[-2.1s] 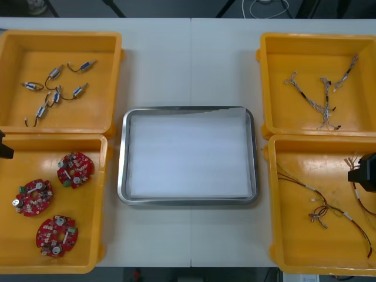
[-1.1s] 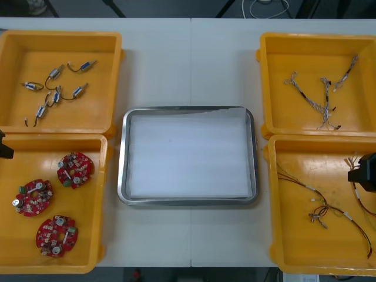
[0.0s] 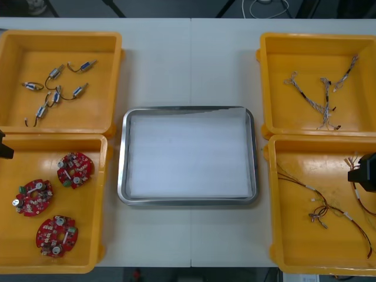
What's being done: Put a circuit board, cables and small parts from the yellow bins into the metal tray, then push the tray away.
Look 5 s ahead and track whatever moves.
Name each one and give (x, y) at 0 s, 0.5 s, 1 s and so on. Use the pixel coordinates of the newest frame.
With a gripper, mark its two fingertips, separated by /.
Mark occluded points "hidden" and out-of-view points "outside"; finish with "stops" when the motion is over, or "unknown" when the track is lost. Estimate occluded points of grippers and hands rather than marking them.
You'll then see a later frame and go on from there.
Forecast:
red round circuit board: (34, 197) (34, 197) (34, 197) (34, 197) (34, 197) (34, 197) (34, 197) (34, 197) (31, 199) (31, 198) (10, 192)
left gripper: (5, 135)/(13, 154) (5, 135)/(13, 154) (5, 135)/(13, 154) (5, 135)/(13, 154) (6, 142)/(14, 161) (21, 149)/(30, 165) (36, 160)/(44, 173) (43, 172)/(49, 183) (42, 177)/(43, 187) (42, 178)/(43, 186) (24, 168)/(25, 175)
right gripper: (348, 177)/(359, 162) (348, 177)/(359, 162) (348, 177)/(359, 162) (348, 177)/(359, 162) (348, 176)/(359, 161) (354, 182)/(364, 168) (360, 192)/(368, 181) (363, 196)/(370, 187) (352, 203)/(360, 194) (351, 204)/(355, 196) (354, 209)/(356, 202)

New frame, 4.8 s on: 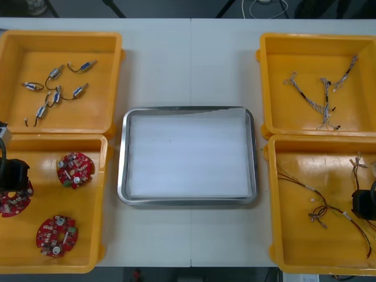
red round circuit board: (14, 197) (3, 185) (41, 175) (76, 176) (112, 177) (141, 177) (144, 177) (147, 176) stops
red, black and yellow cable: (365, 197) (375, 187) (375, 167) (365, 166) (355, 164) (347, 163) (347, 164) (347, 164) (323, 160) (282, 154) (241, 148)
left gripper: (26, 174)/(28, 182) (20, 158)/(21, 166) (60, 149)/(59, 158) (93, 153)/(91, 162) (125, 158)/(123, 165) (152, 161)/(148, 168) (154, 161)/(151, 168) (157, 161)/(153, 168) (138, 147)/(131, 155) (106, 124)/(92, 134) (75, 100)/(53, 113)
right gripper: (354, 209)/(356, 202) outside outside outside outside (355, 174)/(357, 169) (355, 174)/(357, 169) (355, 174)/(357, 169) (330, 170)/(332, 165) (290, 163)/(291, 158) (249, 156)/(250, 152)

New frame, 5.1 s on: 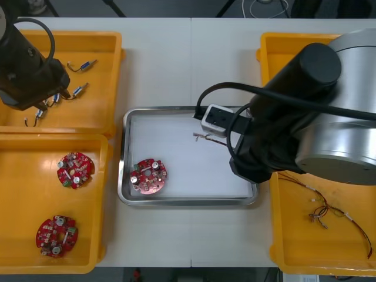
red, black and yellow cable: (233, 147) (212, 159) (207, 166) stops
small silver and blue motor with wire: hidden (33, 86) (33, 86) (33, 86) (33, 86) (33, 86) hidden hidden (41, 76) (57, 76) (93, 90)
left gripper: (68, 96)/(45, 109) (45, 77)/(23, 89) (35, 66)/(14, 78) (38, 68)/(20, 81) (38, 75)/(23, 86) (39, 80)/(26, 91) (39, 83)/(28, 93) (37, 85)/(31, 92) (40, 78)/(36, 84) (60, 74)/(55, 79) (96, 88)/(90, 92)
right gripper: (241, 155)/(241, 150) (218, 166)/(218, 161) (211, 174)/(211, 168) (212, 177)/(212, 166) (226, 161)/(228, 143) (257, 130)/(262, 111) (293, 106)/(299, 88) (325, 94)/(331, 76) (346, 84)/(351, 68) (355, 67)/(360, 51) (359, 57)/(363, 40)

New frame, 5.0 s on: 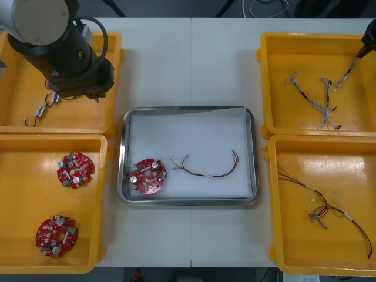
small silver and blue motor with wire: (93, 90) (129, 116) (139, 133) (146, 138) (149, 140) stops
grey-white wire bundle: (347, 73) (347, 73) (347, 73) (347, 73) (347, 73) (347, 73) (347, 73) (347, 75) (350, 76) (354, 75) (363, 65)
left gripper: (96, 88)/(90, 92) (132, 114)/(126, 117) (143, 130)/(136, 132) (150, 135)/(142, 136) (155, 136)/(143, 137) (157, 133)/(139, 134) (128, 110)/(98, 110) (73, 90)/(48, 88) (54, 94)/(30, 93) (49, 97)/(28, 98) (50, 103)/(32, 102)
right gripper: (359, 57)/(363, 40) (357, 52)/(361, 35) (357, 54)/(359, 40) (367, 65)/(356, 50) (364, 78)/(349, 63) (354, 90)/(340, 76) (348, 95)/(334, 82) (345, 92)/(336, 84) (344, 89)/(341, 85) (348, 86)/(345, 83) (360, 68)/(357, 65)

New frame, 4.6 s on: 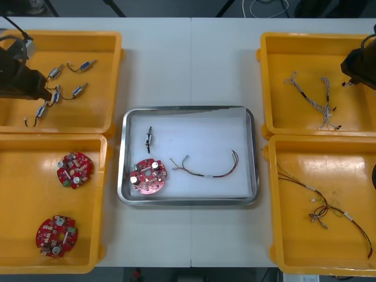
grey-white wire bundle: (357, 72) (365, 62) (373, 51) (339, 47) (279, 69) (233, 102) (206, 125) (205, 134) hidden hidden hidden
small silver and blue motor with wire: (39, 114) (39, 114) (39, 114) (39, 114) (39, 114) (39, 113) (40, 112) (40, 103) (40, 98) (50, 97) (53, 97)
left gripper: (51, 99)/(31, 98) (50, 104)/(33, 103) (50, 110)/(35, 107) (52, 110)/(37, 107) (51, 110)/(37, 107) (46, 110)/(39, 108) (46, 109)/(39, 107) (47, 99)/(40, 97) (47, 93)/(39, 92) (57, 91)/(48, 90) (59, 91)/(51, 89)
right gripper: (352, 82)/(349, 79) (363, 62)/(360, 59) (374, 43)/(371, 39) (340, 48)/(337, 44) (278, 73)/(277, 68) (230, 107)/(229, 102) (206, 130)/(206, 125) (206, 137)/(207, 133) (208, 141)/(208, 136) (208, 142)/(210, 136) (213, 145)/(216, 131)

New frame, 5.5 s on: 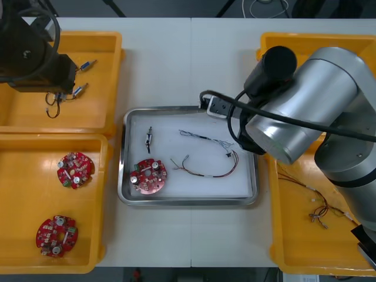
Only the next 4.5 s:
small silver and blue motor with wire: (57, 98) (100, 113) (139, 129) (151, 135) (156, 139) stops
left gripper: (63, 92)/(55, 90) (106, 106)/(98, 106) (145, 123)/(137, 123) (156, 130)/(149, 130) (162, 134)/(154, 134) (165, 132)/(152, 132) (163, 125)/(142, 126) (115, 113)/(93, 112) (57, 109)/(39, 99) (28, 130)/(17, 110)
right gripper: (241, 144)/(247, 127) (269, 132)/(274, 114) (317, 141)/(315, 124) (336, 153)/(338, 138) (347, 167)/(356, 152) (343, 173)/(354, 159) (337, 176)/(347, 163) (315, 174)/(326, 160) (279, 176)/(289, 159) (234, 191)/(240, 174)

